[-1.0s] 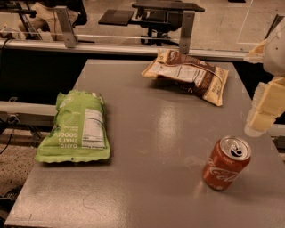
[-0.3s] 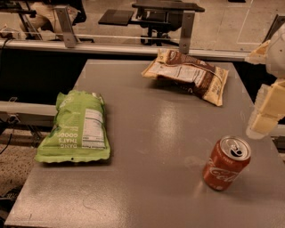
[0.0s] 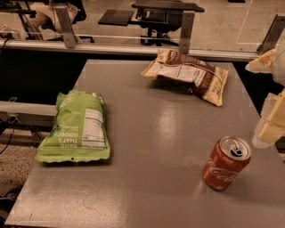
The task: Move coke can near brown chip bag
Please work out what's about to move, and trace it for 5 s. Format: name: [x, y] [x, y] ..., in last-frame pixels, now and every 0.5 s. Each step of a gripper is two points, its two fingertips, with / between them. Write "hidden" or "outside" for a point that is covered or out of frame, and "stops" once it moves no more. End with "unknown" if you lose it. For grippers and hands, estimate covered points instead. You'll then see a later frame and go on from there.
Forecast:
red coke can: [227, 163] [227, 163] [227, 163] [227, 163] [224, 161] [221, 149] [217, 123] [216, 100] [214, 85] [211, 85] [208, 89]
robot gripper: [246, 67]/[258, 144] [233, 82]/[260, 161] [221, 95]/[257, 176] [215, 108]/[249, 180] [213, 122]/[238, 176] [213, 124]/[228, 160] [212, 99]/[221, 130] [213, 77]/[219, 104] [213, 65]/[215, 88] [211, 66]/[211, 88] [207, 69]/[207, 90]

